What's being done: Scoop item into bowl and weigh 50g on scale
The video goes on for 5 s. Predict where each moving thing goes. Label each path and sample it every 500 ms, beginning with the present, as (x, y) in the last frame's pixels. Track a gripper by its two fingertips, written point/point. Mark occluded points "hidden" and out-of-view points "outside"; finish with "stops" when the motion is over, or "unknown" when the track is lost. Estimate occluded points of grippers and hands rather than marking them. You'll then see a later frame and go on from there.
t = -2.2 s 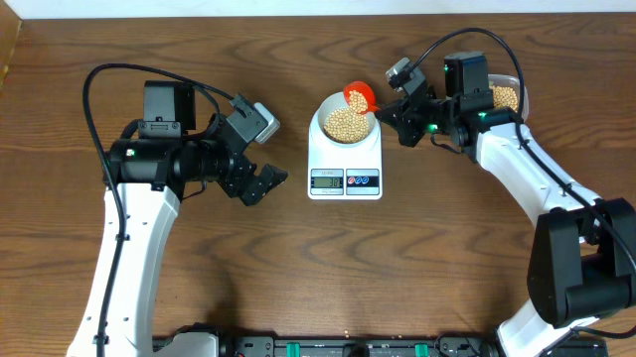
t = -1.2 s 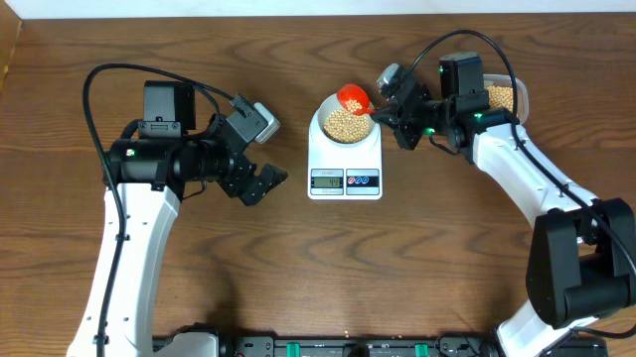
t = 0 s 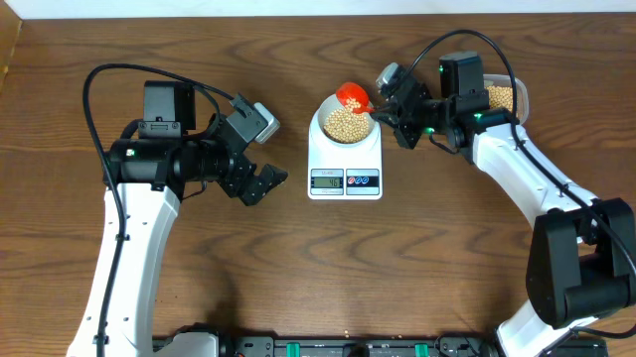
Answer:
red measuring scoop: (363, 103) (364, 103) (365, 102) (365, 101) (412, 91) (488, 75) (496, 91) (487, 103) (480, 104) (496, 102) (429, 102)
robot's right gripper: (372, 113)/(372, 113) (374, 114)/(374, 114) (372, 115)/(372, 115) (373, 113)/(373, 113) (376, 106)/(376, 106) (496, 75)/(496, 75) (500, 107)/(500, 107) (489, 115)/(489, 115) (481, 116)/(481, 116) (498, 111)/(498, 111) (445, 102)/(445, 102)

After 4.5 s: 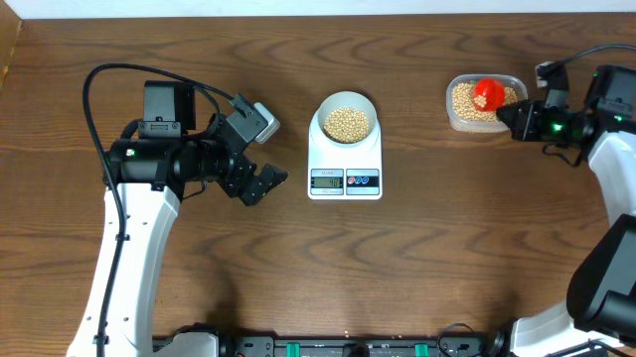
red measuring scoop: (496, 102) (429, 102) (374, 104) (370, 104) (371, 102) (398, 94) (464, 89) (508, 104) (498, 130) (487, 157) (476, 185)
robot's right gripper: (498, 111)/(498, 111) (445, 102)/(445, 102) (384, 114)/(384, 114) (381, 112)/(381, 112) (375, 115)/(375, 115) (400, 105)/(400, 105) (488, 96)/(488, 96) (506, 108)/(506, 108) (519, 99)/(519, 99) (491, 167)/(491, 167) (477, 206)/(477, 206)

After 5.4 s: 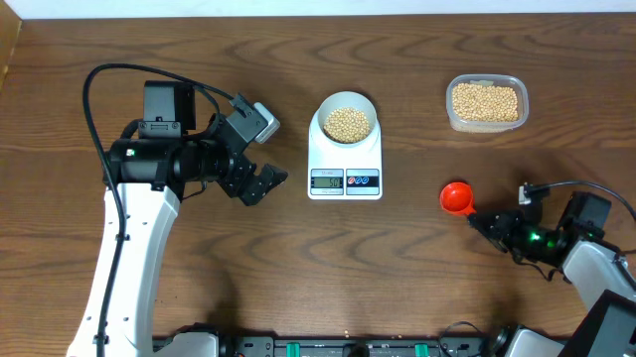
red measuring scoop: (467, 207) (473, 211) (489, 215) (509, 220) (528, 224) (532, 225) stops
robot's right gripper: (471, 219)/(472, 221) (469, 204)/(491, 226) (507, 189)/(545, 211) (546, 139)/(600, 148) (501, 142)/(549, 137) (486, 148)/(531, 142) (468, 155)/(512, 139) (457, 175)/(508, 152) (454, 196)/(506, 171) (451, 198)/(502, 172) (446, 206)/(496, 178)

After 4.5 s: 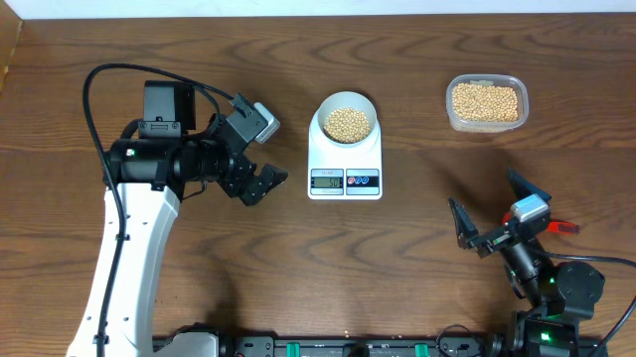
robot's left gripper: (253, 138)/(284, 175) (253, 138)/(284, 175) (253, 138)/(284, 175) (253, 138)/(284, 175) (253, 138)/(284, 175) (253, 138)/(284, 175) (253, 138)/(284, 175) (253, 138)/(284, 175) (255, 144)/(286, 181) (263, 153)/(296, 194) (246, 179)/(289, 206)
robot's right gripper: (451, 198)/(502, 172) (446, 206)/(496, 178) (453, 196)/(511, 179) (464, 200)/(522, 189) (467, 203)/(524, 193) stops

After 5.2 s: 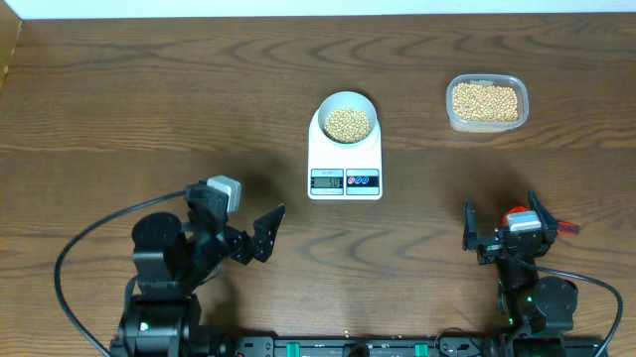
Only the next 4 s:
robot's left gripper: (239, 186)/(283, 208) (224, 198)/(269, 212) (181, 203)/(230, 199) (169, 206)/(218, 198) (177, 204)/(225, 198) stops

